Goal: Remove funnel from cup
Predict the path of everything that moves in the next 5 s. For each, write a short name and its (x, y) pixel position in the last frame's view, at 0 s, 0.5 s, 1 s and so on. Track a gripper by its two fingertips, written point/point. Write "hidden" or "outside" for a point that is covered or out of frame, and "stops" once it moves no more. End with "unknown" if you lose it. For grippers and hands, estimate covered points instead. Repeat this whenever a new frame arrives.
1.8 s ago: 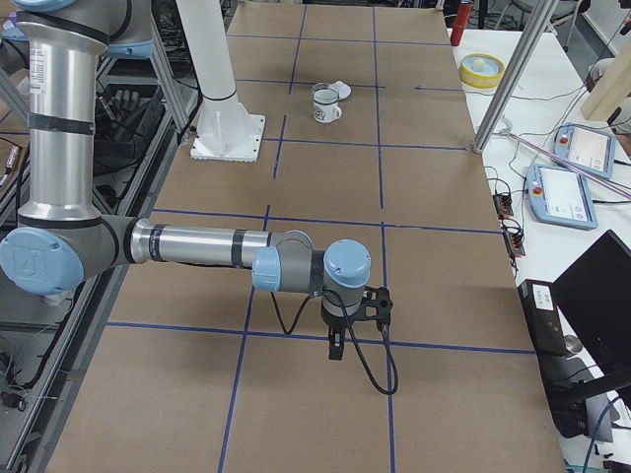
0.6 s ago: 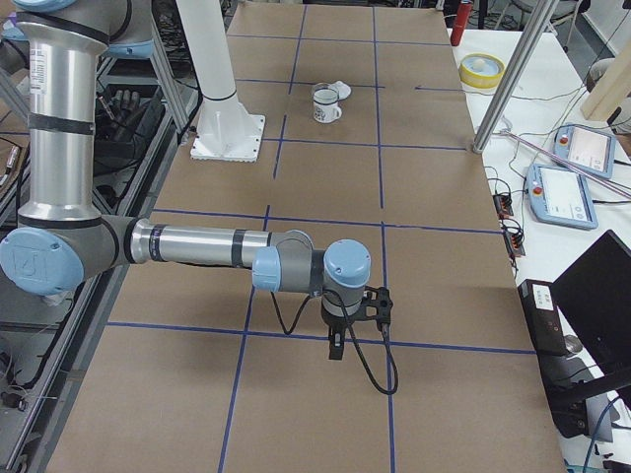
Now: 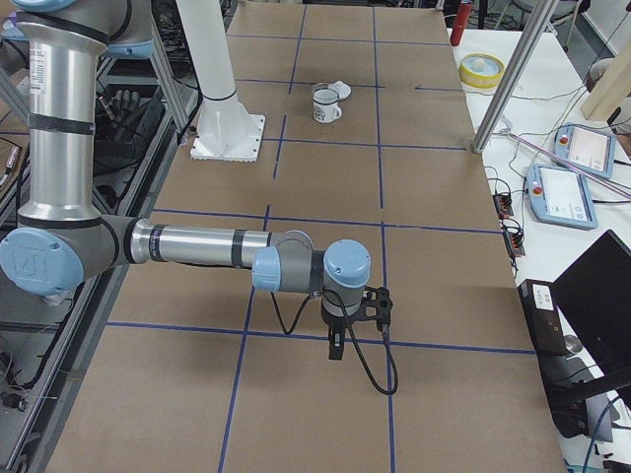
clear glass funnel: (325, 94) (325, 94) (325, 94) (325, 94) (327, 89) (329, 81) (331, 73) (347, 66) (367, 60) (381, 70) (393, 84)
robot's left gripper: outside/(362, 5) (355, 32)/(352, 41) (337, 60)/(334, 71) (326, 86)/(323, 100) (326, 99)/(324, 110) (324, 105)/(324, 106) (327, 89)/(327, 90) (344, 63)/(344, 63) (378, 61)/(378, 61) (409, 65)/(409, 65) (418, 77)/(418, 77)

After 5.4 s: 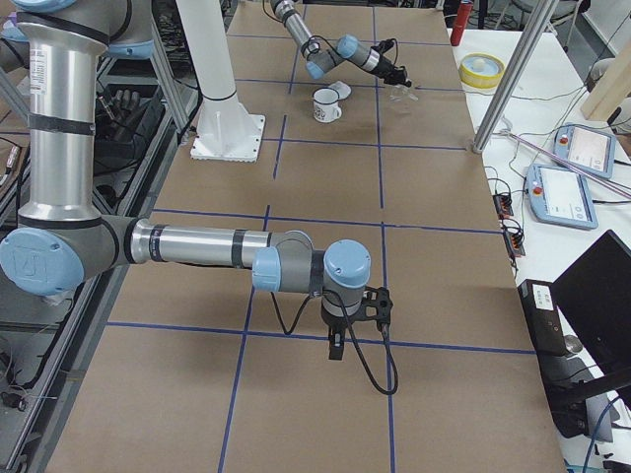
robot's left gripper: (410, 88)/(410, 87) (405, 92)/(405, 92) (401, 93)/(408, 91) (395, 91)/(406, 90) (376, 80)/(384, 88) (363, 75)/(367, 85) (355, 72)/(357, 82) (341, 80)/(342, 90) (338, 83)/(339, 92) stops

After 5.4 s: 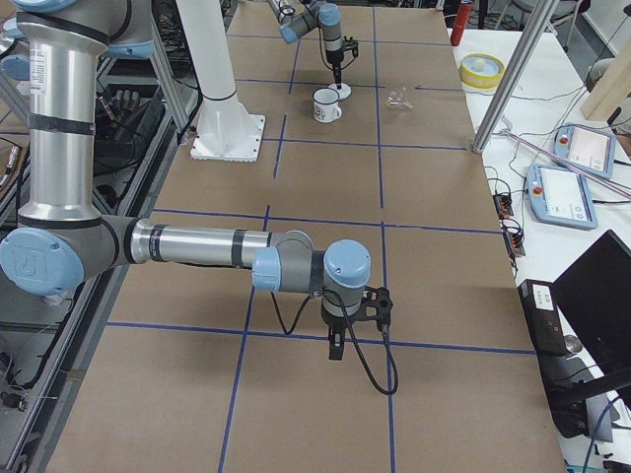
white lid with knob: (339, 90) (339, 90) (340, 89) (341, 89) (341, 84) (340, 75) (339, 72) (334, 79) (330, 85) (326, 90) (326, 92)
robot's left gripper: (338, 86)/(339, 92) (339, 86)/(339, 92) (340, 86)/(340, 92) (340, 86)/(340, 91) (347, 73)/(347, 77) (345, 60)/(347, 65) (331, 75)/(333, 80) (329, 82)/(332, 87) (328, 85)/(330, 89) stops

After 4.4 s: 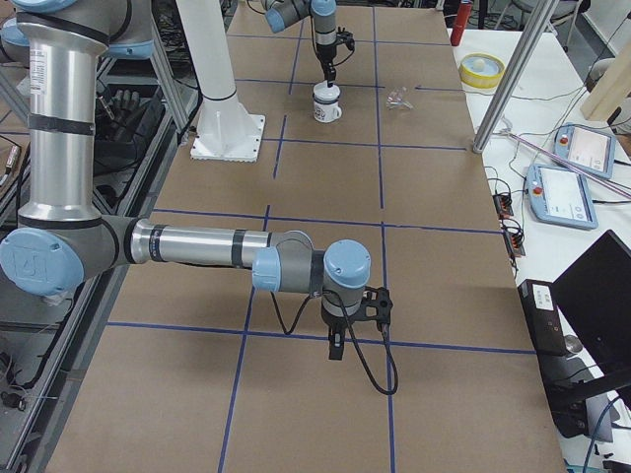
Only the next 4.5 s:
robot's left gripper: (327, 86)/(329, 90) (327, 87)/(329, 91) (326, 85)/(331, 93) (327, 79)/(332, 91) (350, 54)/(352, 66) (385, 25)/(384, 38) outside/(389, 12) outside outside outside

